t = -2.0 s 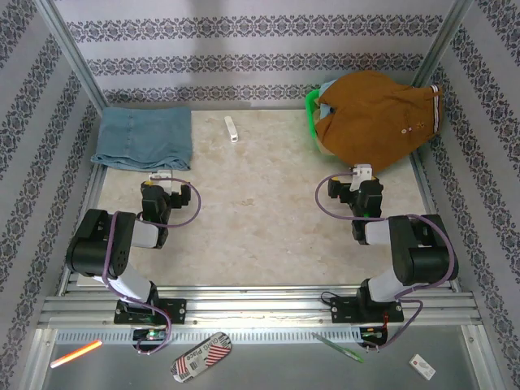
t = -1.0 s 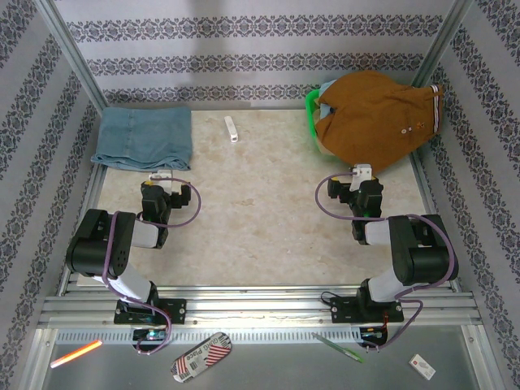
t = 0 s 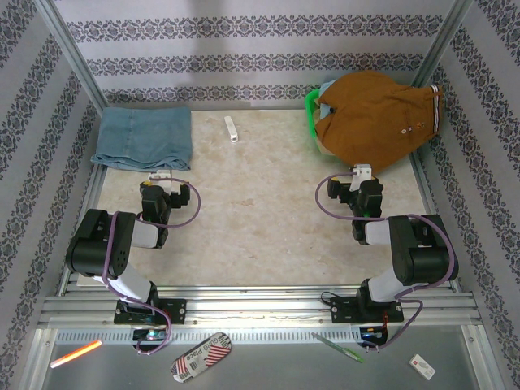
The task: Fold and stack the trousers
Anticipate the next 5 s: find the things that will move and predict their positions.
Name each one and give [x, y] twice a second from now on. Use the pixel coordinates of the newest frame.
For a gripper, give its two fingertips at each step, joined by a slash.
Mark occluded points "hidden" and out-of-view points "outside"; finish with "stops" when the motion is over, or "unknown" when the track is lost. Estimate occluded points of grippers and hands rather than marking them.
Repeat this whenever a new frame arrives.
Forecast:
brown trousers: [376, 119] [376, 119] [376, 119] [376, 119] [375, 117] [371, 112] [343, 122] [257, 197] [249, 210] stops
robot's left gripper: [153, 181]/[181, 182] [126, 135]/[159, 128] [147, 163]/[167, 150] [179, 173]/[192, 160] [184, 168]/[196, 155] [186, 163]/[197, 150] [185, 163]/[196, 151] [178, 164]/[192, 152] [227, 189]/[253, 197] [289, 227]/[301, 257] [282, 239]/[286, 253]
robot's right gripper: [335, 177]/[362, 177] [323, 155]/[354, 153] [373, 134]/[389, 155] [371, 117]/[384, 141] [373, 119]/[373, 119] [355, 102]/[355, 102] [319, 83]/[320, 83] [241, 138]/[261, 136] [312, 142]/[329, 152] [346, 173]/[361, 191] [349, 183]/[363, 202]

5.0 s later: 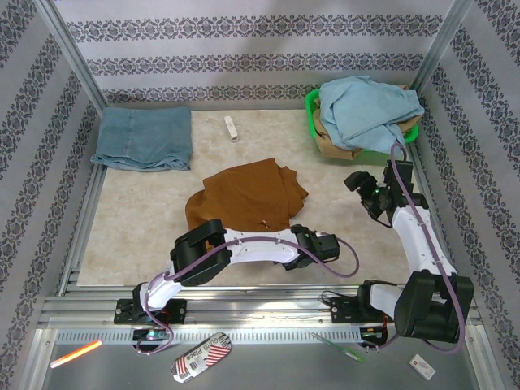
brown trousers: [249, 210] [231, 195] [218, 187] [213, 189] [209, 191] [225, 208] [231, 224] stops
robot's left gripper: [282, 239]/[286, 252] [251, 161]/[252, 162] [129, 163]/[130, 163] [129, 158]/[130, 158] [133, 158]/[134, 158] [134, 156]/[135, 155] [129, 172]/[130, 172] stops
robot's right gripper: [349, 183]/[363, 202] [340, 181]/[354, 197] [299, 175]/[316, 187] [277, 191]/[292, 200] [286, 185]/[286, 185] [345, 196]/[345, 196] [340, 230]/[356, 243] [340, 213]/[357, 227] [333, 237]/[346, 252] [331, 255]/[342, 272] [340, 250]/[340, 250]

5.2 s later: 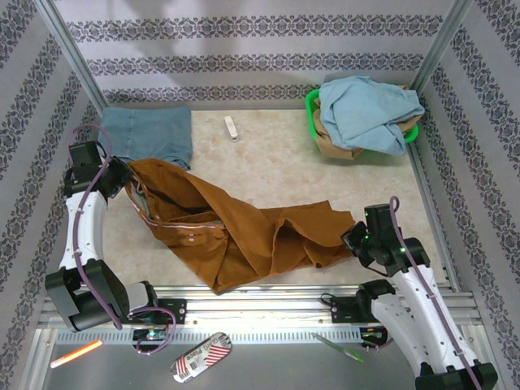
brown trousers: [230, 227] [231, 216] [231, 206] [235, 194] [240, 184] [240, 184] [240, 184] [235, 186] [226, 191] stops
robot's left gripper: [125, 173]/[125, 172] [109, 153]/[109, 152] [102, 155]/[103, 154] [103, 150]/[103, 149] [100, 156]/[114, 133] [149, 164]/[178, 153] [180, 191]/[189, 191] [137, 212]/[138, 212] [97, 258]/[110, 229] [151, 232]/[169, 211] [182, 235]/[201, 220]
robot's right gripper: [345, 240]/[345, 241] [388, 175]/[388, 175] [428, 151]/[428, 152] [385, 112]/[385, 112] [366, 79]/[378, 92] [324, 117]/[344, 126] [315, 169]/[333, 177] [313, 166]/[329, 175] [305, 182]/[323, 190] [309, 208]/[328, 214] [314, 217]/[323, 221]

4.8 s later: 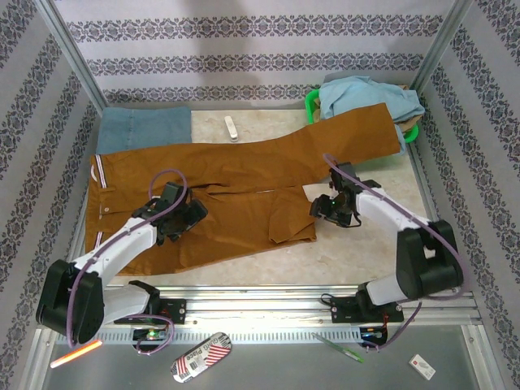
brown trousers: [223, 193] [223, 192] [229, 192] [235, 195] [236, 196] [237, 198] [238, 202] [239, 204] [239, 206] [239, 211] [240, 216]
robot's left gripper: [182, 228]/[201, 213] [182, 233]/[200, 219] [174, 228]/[190, 213] [172, 226]/[188, 210] [174, 217]/[192, 201] [177, 230]/[196, 213] [167, 249]/[184, 231] [170, 207]/[189, 188] [174, 202]/[192, 183] [173, 199]/[192, 181] [175, 206]/[194, 188]
robot's right gripper: [314, 215]/[329, 220] [316, 209]/[317, 209] [366, 178]/[366, 178] [392, 177]/[409, 187] [319, 196]/[328, 199] [285, 224]/[285, 224] [301, 244]/[302, 244] [330, 165]/[344, 177] [330, 168]/[331, 168] [341, 190]/[341, 190] [344, 211]/[357, 222]

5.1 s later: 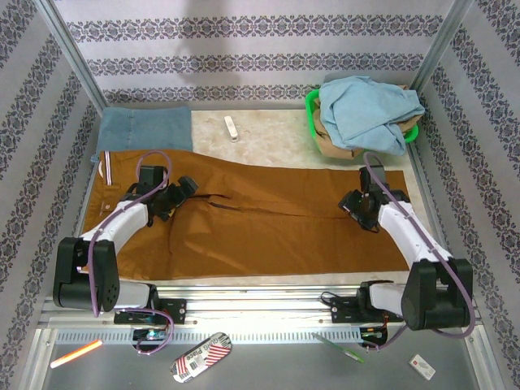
brown trousers: [240, 216] [240, 219] [236, 228] [236, 228] [236, 227] [236, 226] [236, 224] stops
folded blue jeans: [144, 139] [143, 139] [142, 141] [142, 141] [142, 139] [142, 135] [142, 132] stops
robot's left gripper: [175, 207]/[194, 189] [171, 221]/[189, 203] [158, 237]/[177, 215] [166, 203]/[186, 184] [162, 169]/[179, 149] [157, 155]/[173, 136] [156, 139]/[168, 119] [155, 136]/[165, 115] [164, 180]/[179, 159] [160, 216]/[177, 196] [152, 211]/[169, 189]
robot's right gripper: [345, 207]/[359, 218] [326, 194]/[339, 204] [317, 180]/[327, 187] [317, 151]/[321, 153] [314, 143]/[323, 148] [289, 166]/[300, 170] [298, 170]/[310, 175] [279, 189]/[293, 194] [291, 190]/[306, 196] [300, 206]/[307, 212] [313, 197]/[325, 207]

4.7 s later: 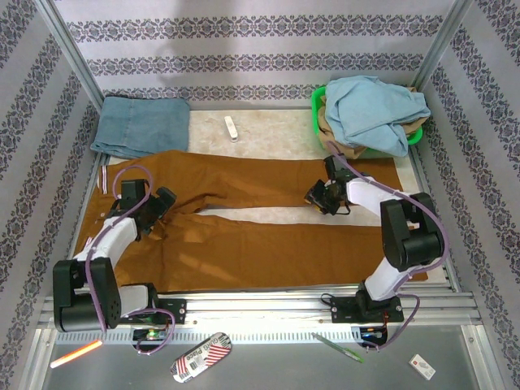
brown trousers: [236, 223] [237, 218] [238, 214] stops
robot's left gripper: [153, 220]/[171, 198] [166, 219]/[182, 198] [175, 215]/[188, 194] [171, 212]/[185, 190] [113, 232]/[123, 203] [91, 272]/[90, 248] [95, 282]/[94, 263] [93, 272]/[93, 272] [96, 249]/[96, 249] [103, 236]/[103, 236] [100, 232]/[100, 232]
robot's right gripper: [308, 200]/[315, 206] [321, 230]/[323, 231] [329, 229]/[329, 229] [335, 215]/[335, 215] [324, 203]/[324, 203] [313, 205]/[315, 206] [307, 211]/[310, 212] [307, 208]/[311, 210] [319, 216]/[329, 225] [333, 256]/[340, 269] [325, 260]/[331, 272]

